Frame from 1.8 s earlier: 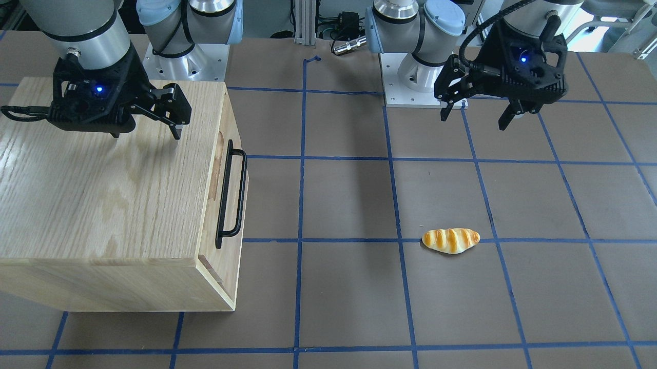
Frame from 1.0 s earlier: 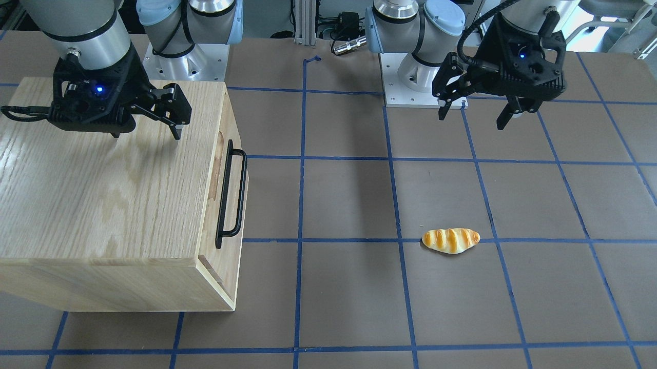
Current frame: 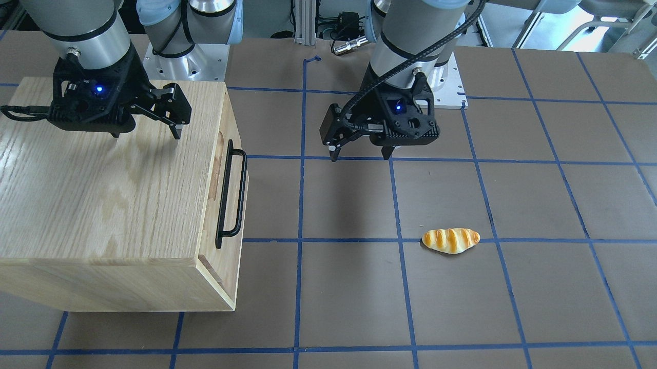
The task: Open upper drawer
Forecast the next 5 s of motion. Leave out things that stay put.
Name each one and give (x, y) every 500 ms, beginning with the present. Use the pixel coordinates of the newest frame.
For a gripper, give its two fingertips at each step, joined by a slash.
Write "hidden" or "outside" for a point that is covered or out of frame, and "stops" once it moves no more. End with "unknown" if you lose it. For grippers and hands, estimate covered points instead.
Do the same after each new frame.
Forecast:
wooden upper drawer with black handle: (150, 189) (150, 189) (150, 189) (150, 189) (150, 189) (150, 189) (150, 189) (150, 189) (150, 189) (161, 189) (171, 189)
robot's left gripper: (383, 152)/(335, 157) (336, 176)/(290, 184) (308, 193)/(263, 201) (287, 186)/(241, 192) (275, 182)/(229, 186) (271, 195)/(226, 197) (275, 198)/(229, 197) (279, 196)/(234, 194) (280, 198)/(236, 195) (282, 199)/(237, 194) (290, 203)/(246, 198)

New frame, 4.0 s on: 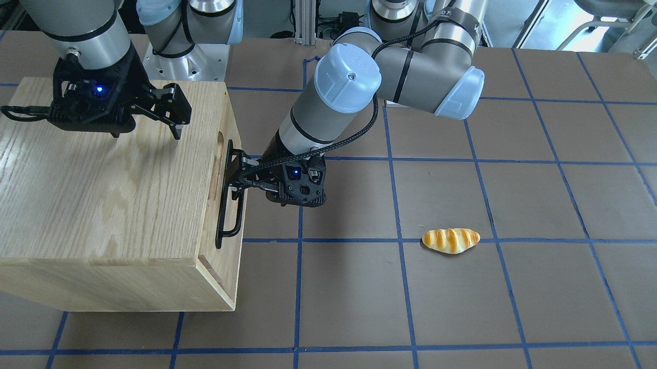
wooden upper drawer with black handle: (150, 189) (160, 189) (170, 189) (181, 189) (194, 189) (206, 189) (217, 189) (226, 189) (235, 189) (244, 189) (252, 189)
robot's left gripper: (280, 197)/(236, 195) (281, 199)/(237, 194) (289, 203)/(245, 197) (313, 209)/(269, 207) (330, 211)/(285, 211) (343, 214)/(300, 214) (349, 215)/(305, 215) (362, 212)/(319, 211) (369, 213)/(326, 212) (378, 215)/(335, 213) (390, 215)/(347, 213)

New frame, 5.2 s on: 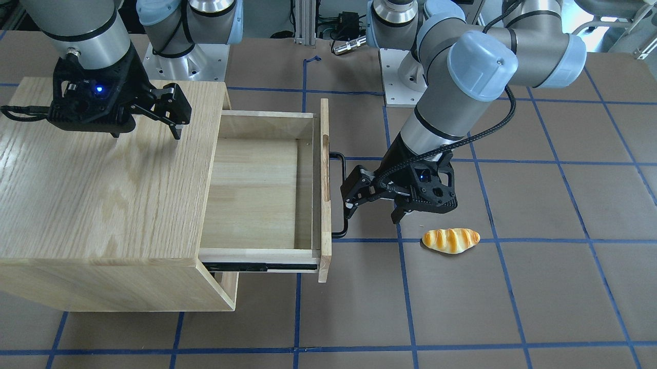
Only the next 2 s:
robot's left gripper: (392, 212)/(349, 210) (416, 187)/(370, 183) (471, 146)/(421, 143) (485, 121)/(432, 121) (491, 109)/(438, 110)

